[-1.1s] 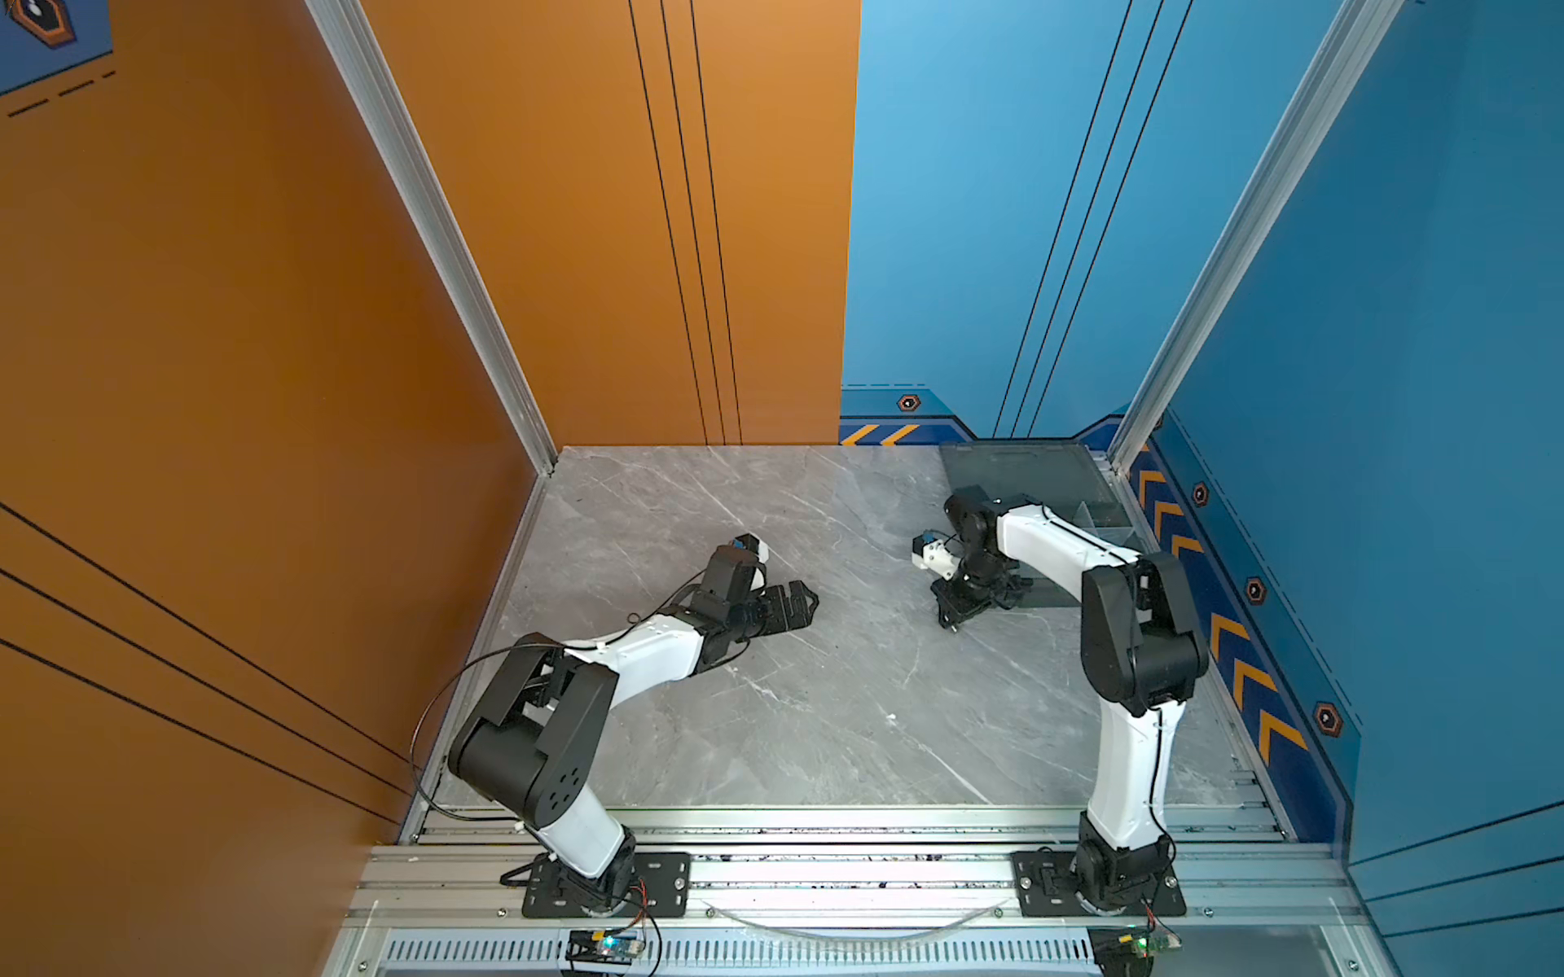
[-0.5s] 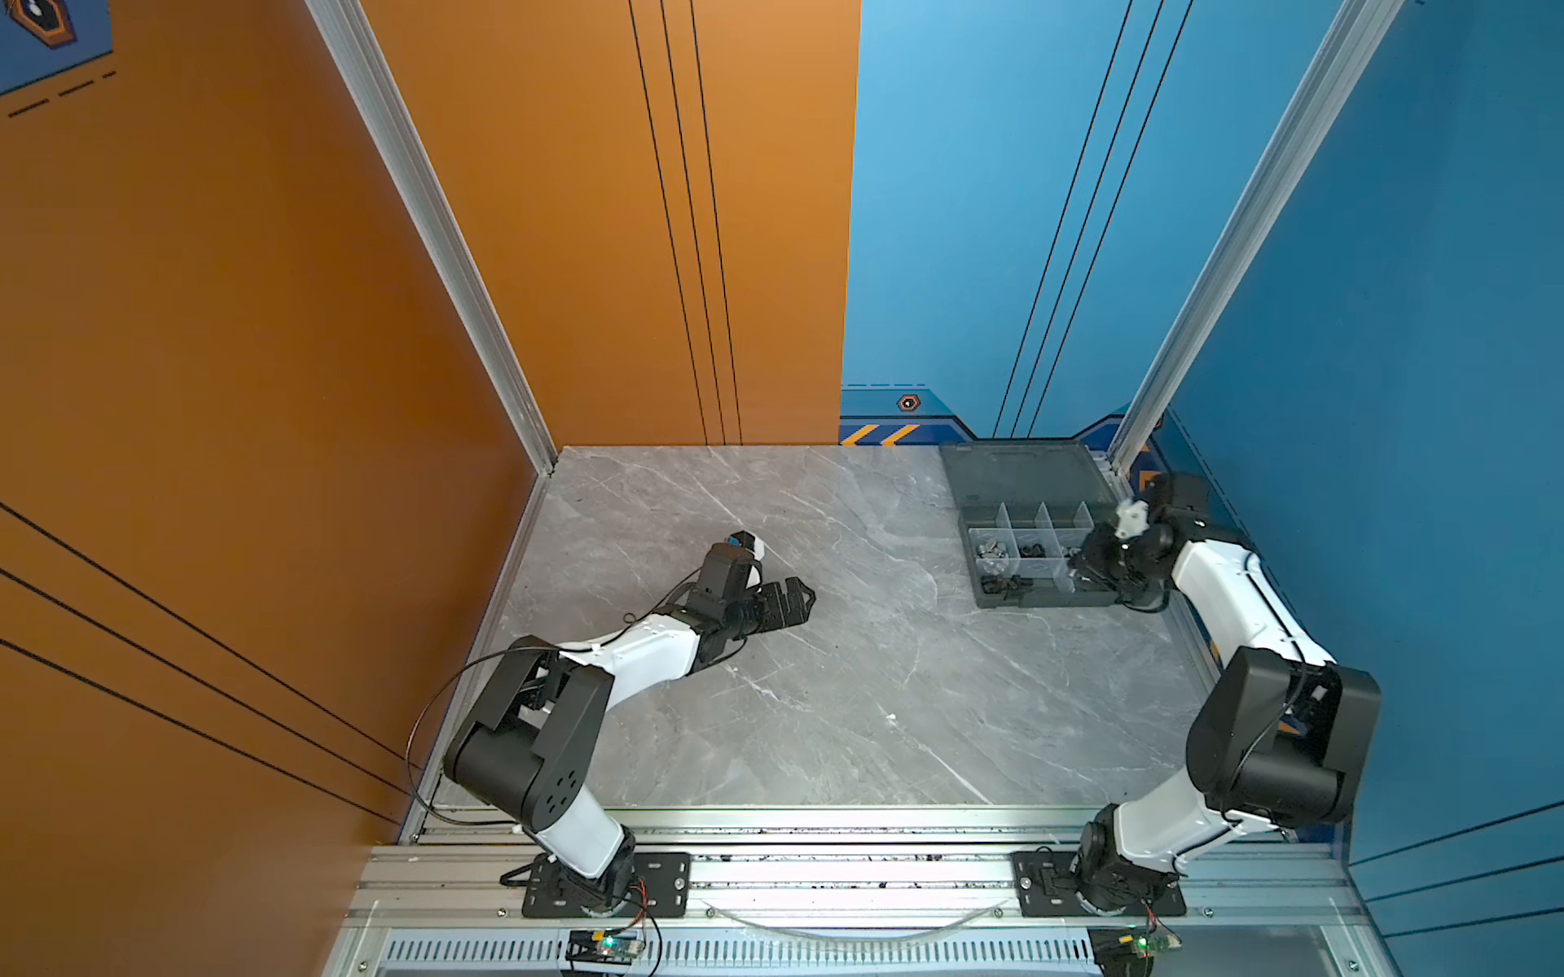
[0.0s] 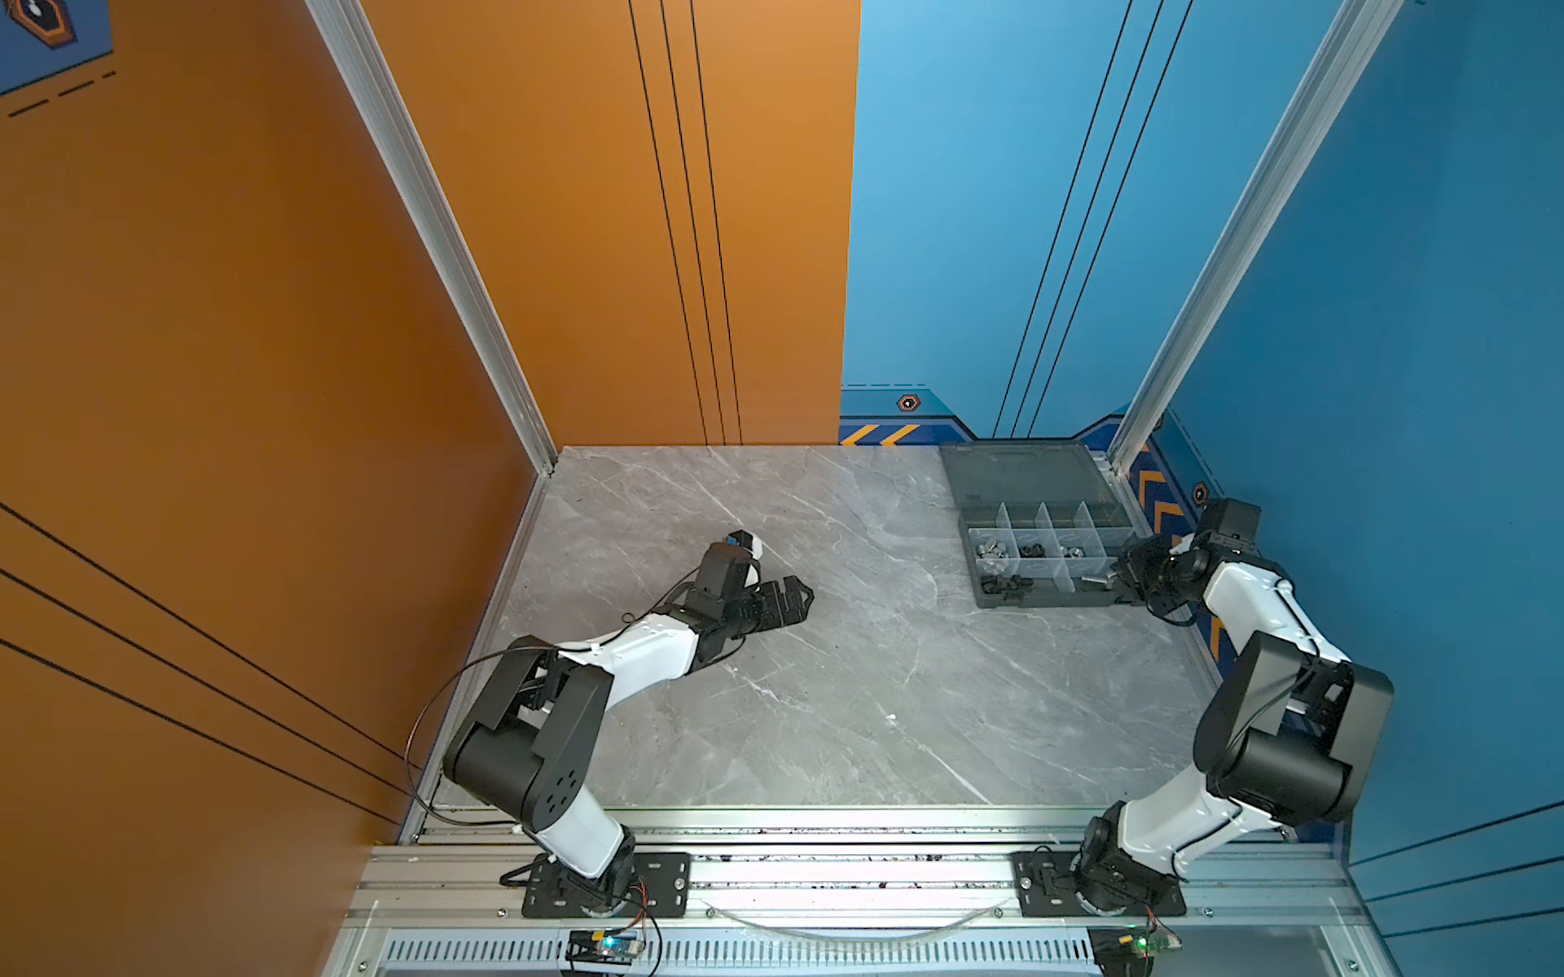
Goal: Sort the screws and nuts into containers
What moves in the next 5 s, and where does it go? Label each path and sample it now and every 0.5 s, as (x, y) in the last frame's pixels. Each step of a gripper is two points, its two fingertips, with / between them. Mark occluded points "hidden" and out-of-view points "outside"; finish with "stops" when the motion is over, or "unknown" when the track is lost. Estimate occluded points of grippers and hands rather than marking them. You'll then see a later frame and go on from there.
robot's left gripper: (764, 606)/(811, 595) (764, 606)/(811, 594) (764, 606)/(811, 594) (762, 599)/(809, 588) (746, 591)/(798, 584) (713, 562)/(773, 569) (661, 566)/(722, 570) (643, 566)/(702, 573) (616, 585)/(675, 586) stops
robot's right gripper: (1116, 567)/(1119, 573) (1109, 559)/(1111, 565) (1096, 559)/(1098, 564) (1092, 558)/(1096, 574) (1098, 545)/(1109, 565) (1050, 532)/(1080, 550) (1004, 562)/(1057, 570) (993, 583)/(1047, 583) (1005, 582)/(1062, 584) stops

